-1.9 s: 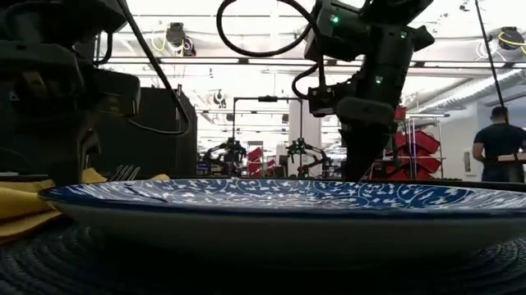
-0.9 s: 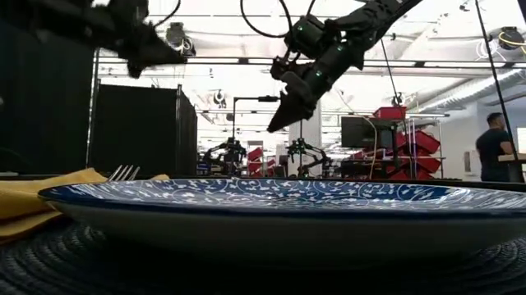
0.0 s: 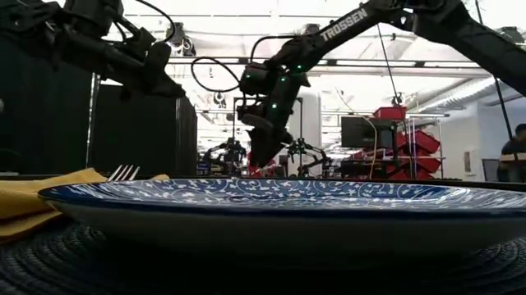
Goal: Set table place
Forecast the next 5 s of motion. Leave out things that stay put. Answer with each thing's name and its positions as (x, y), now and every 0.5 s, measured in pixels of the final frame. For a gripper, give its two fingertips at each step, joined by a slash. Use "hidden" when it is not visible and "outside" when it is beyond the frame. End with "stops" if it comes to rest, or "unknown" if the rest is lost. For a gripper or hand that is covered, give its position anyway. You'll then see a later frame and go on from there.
metal spoon: hidden hidden hidden hidden hidden hidden hidden (373, 110) (489, 119) (499, 162) (487, 181)
left gripper: (184, 95)/(186, 93) (184, 93)/(186, 91) (184, 88)/(185, 86) (184, 88)/(186, 85) (185, 85)/(187, 83) (185, 85)/(187, 83) (185, 83)/(187, 81) (186, 81)/(188, 78) (189, 78)/(190, 75) (192, 70)/(194, 67) (193, 69)/(195, 66)
right gripper: (260, 168)/(251, 165) (261, 170)/(251, 170) (268, 171)/(256, 171) (276, 181)/(264, 181) (273, 192)/(265, 192) (272, 189)/(268, 189) (309, 150)/(306, 149) (380, 109)/(376, 109) (508, 105)/(504, 104) outside (524, 193)/(524, 191)

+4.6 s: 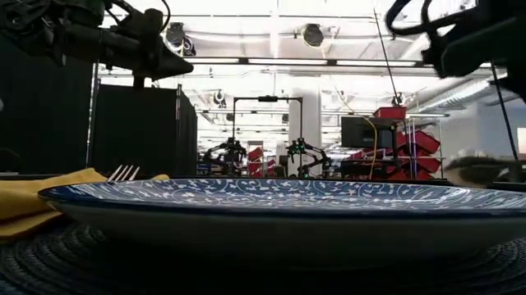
metal spoon: (488, 170) (487, 184) (472, 179) hidden hidden hidden hidden hidden hidden hidden hidden
right gripper: outside (524, 193)/(524, 191) (524, 187)/(524, 185) (524, 205)/(524, 203) (524, 211)/(524, 210) (524, 215)/(524, 212) (524, 215)/(524, 212) (524, 215)/(524, 211) (524, 212)/(524, 208) (524, 213)/(524, 210) (524, 201)/(522, 200)

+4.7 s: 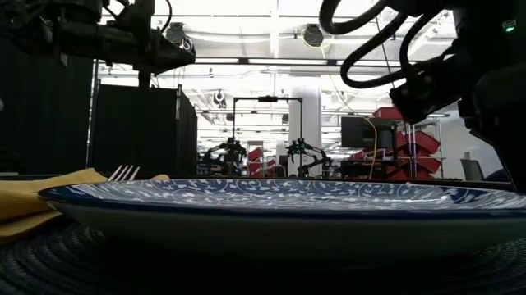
metal spoon: hidden (457, 175) (457, 169) (470, 171) (471, 178) (464, 187) (457, 196) stops
left gripper: (194, 61)/(196, 57) (194, 61)/(196, 57) (194, 60)/(196, 56) (195, 54)/(196, 49) (194, 50)/(196, 45) (194, 48)/(195, 43) (193, 45)/(195, 40) (193, 45)/(195, 40) (193, 45)/(195, 40) (193, 46)/(195, 41) (185, 49)/(186, 44)
right gripper: (524, 215)/(524, 213) (524, 192)/(519, 191) (511, 179)/(503, 178) (522, 181)/(515, 180) (523, 188)/(517, 186) (518, 197)/(511, 195) (513, 206)/(505, 205) (498, 199)/(480, 197) (479, 178)/(455, 176) (440, 102)/(428, 102) (442, 84)/(436, 82)

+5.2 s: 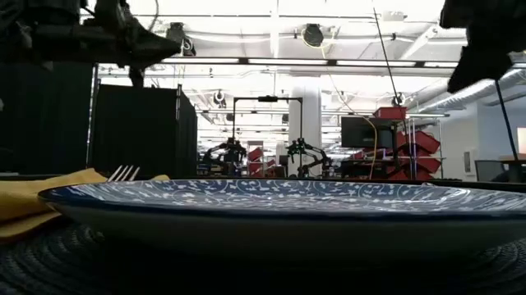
left gripper: (179, 50)/(181, 45) (172, 28)/(173, 23) (152, 17)/(152, 12) (132, 22)/(133, 17) (143, 51)/(144, 46) (141, 50)/(142, 46) (140, 50)/(141, 45) (139, 58)/(140, 54) (141, 75)/(141, 70) stops
right gripper: (453, 93)/(449, 89) (383, 9)/(381, 5) (373, 39)/(371, 36) (387, 49)/(386, 45) (389, 77)/(388, 74) (399, 75)/(398, 71) (408, 72)/(407, 68) (416, 71)/(415, 66) stops

